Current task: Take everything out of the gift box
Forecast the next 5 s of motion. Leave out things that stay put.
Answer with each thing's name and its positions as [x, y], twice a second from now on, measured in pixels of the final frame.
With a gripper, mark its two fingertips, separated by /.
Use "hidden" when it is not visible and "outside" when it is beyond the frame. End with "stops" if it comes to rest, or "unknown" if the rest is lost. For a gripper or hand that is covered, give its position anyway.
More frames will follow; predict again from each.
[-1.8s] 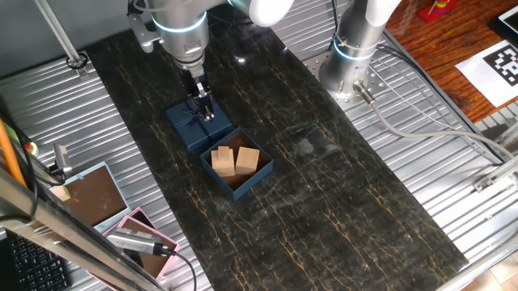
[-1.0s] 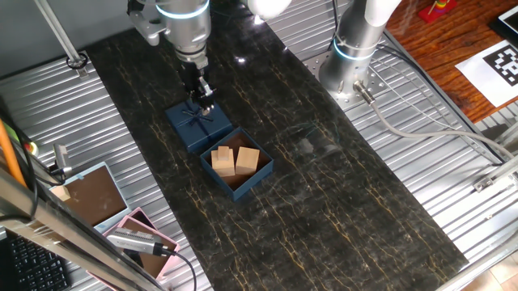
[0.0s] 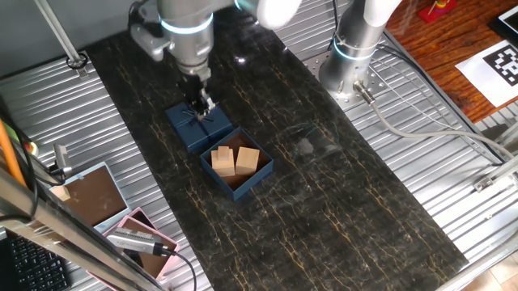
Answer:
small wooden cube: [223, 153] [223, 153] [223, 153] [223, 153] [223, 153] [223, 153] [223, 153] [222, 153] [217, 149] [207, 138] [197, 128]
gripper: [200, 119]/[200, 119] [199, 122]/[199, 122] [198, 123]/[198, 123] [199, 122]/[199, 122] [213, 136]/[211, 135] [225, 148]/[211, 145] [231, 156]/[212, 152] [230, 157]/[213, 153] [219, 140]/[211, 138] [201, 124]/[192, 123] [200, 130]/[192, 129]

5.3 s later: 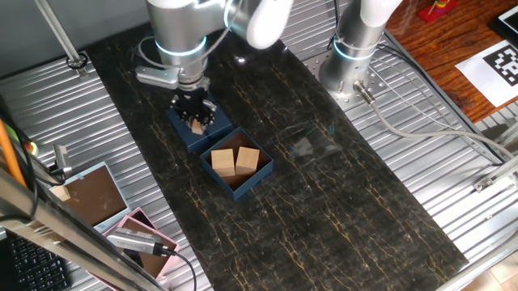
gripper: [202, 129]/[193, 127] [202, 129]/[194, 128] [202, 129]/[194, 127] [202, 129]/[194, 128] [202, 129]/[194, 127] [201, 132]/[193, 130] [201, 133]/[193, 131] [208, 128]/[190, 124] [219, 131]/[200, 125] [228, 150]/[212, 140] [235, 165]/[218, 155]

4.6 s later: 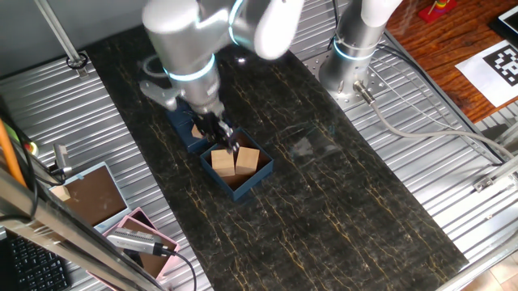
large wooden cube: [223, 162] [223, 162] [223, 162] [223, 162] [223, 162] [223, 163] [223, 163] [224, 163] [224, 163] [224, 159] [223, 148]
gripper: [229, 152]/[213, 142] [235, 164]/[219, 154] [238, 165]/[218, 150] [235, 164]/[222, 150] [233, 167]/[221, 149] [231, 170]/[218, 151] [231, 171]/[218, 152] [230, 172]/[217, 153] [230, 172]/[218, 155] [232, 166]/[221, 152] [230, 149]/[216, 136]

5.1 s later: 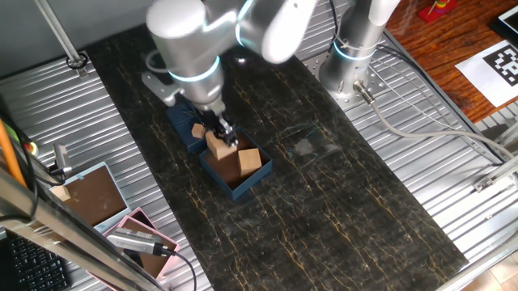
large wooden cube: [221, 144] [215, 132] [209, 121] [211, 117] stops
gripper: [229, 145]/[214, 132] [224, 129]/[207, 119] [218, 120]/[200, 113] [219, 113]/[200, 109] [226, 112]/[207, 108] [223, 114]/[204, 112] [225, 119]/[197, 115] [226, 126]/[198, 119] stops

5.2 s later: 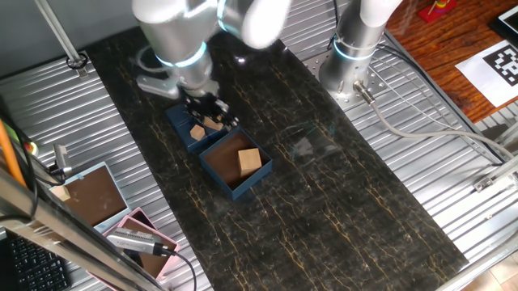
gripper: [236, 135]/[210, 129] [241, 144]/[222, 139] [248, 150]/[222, 146] [248, 150]/[223, 146] [248, 150]/[223, 146] [248, 150]/[223, 146] [250, 151]/[224, 147] [254, 156]/[234, 153] [257, 156]/[236, 155] [265, 160]/[238, 158] [264, 161]/[237, 159]

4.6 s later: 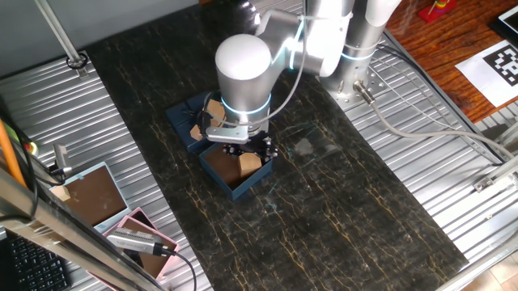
large wooden cube: [250, 162] [250, 163] [250, 163] [245, 157] [237, 147] [227, 131] [219, 113] [212, 110] stops
gripper: [264, 160]/[238, 158] [264, 160]/[237, 159] [263, 162]/[236, 160] [258, 163]/[239, 160] [249, 148]/[228, 145] [237, 127]/[216, 124] [227, 108]/[206, 106] [221, 107]/[201, 106] [220, 107]/[200, 108] [219, 107]/[199, 109] [224, 104]/[196, 107]

